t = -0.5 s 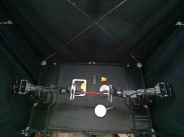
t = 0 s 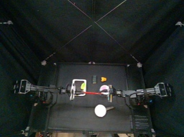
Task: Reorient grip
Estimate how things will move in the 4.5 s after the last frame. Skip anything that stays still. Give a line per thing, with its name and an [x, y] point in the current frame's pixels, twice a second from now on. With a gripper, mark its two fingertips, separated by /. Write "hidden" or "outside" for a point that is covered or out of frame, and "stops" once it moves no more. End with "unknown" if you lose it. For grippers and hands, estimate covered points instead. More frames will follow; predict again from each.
red plastic utensil: [92, 93] [90, 89] [88, 85] [86, 82] [85, 81] [85, 80] [84, 81] [84, 83] stops
robot's left gripper: [83, 92]/[83, 93] [82, 90]/[82, 91] [81, 87]/[81, 89] [77, 80]/[77, 82] [79, 76]/[79, 77] [78, 78]/[78, 79] [78, 81]/[78, 82] [77, 83]/[77, 84] stops
robot's right gripper: [99, 96]/[99, 91] [99, 98]/[100, 92] [98, 85]/[100, 80] [95, 80]/[97, 75] [95, 78]/[97, 73] [95, 80]/[97, 75] [92, 83]/[94, 78] [92, 85]/[92, 80] [91, 85]/[92, 80] [91, 87]/[91, 82]

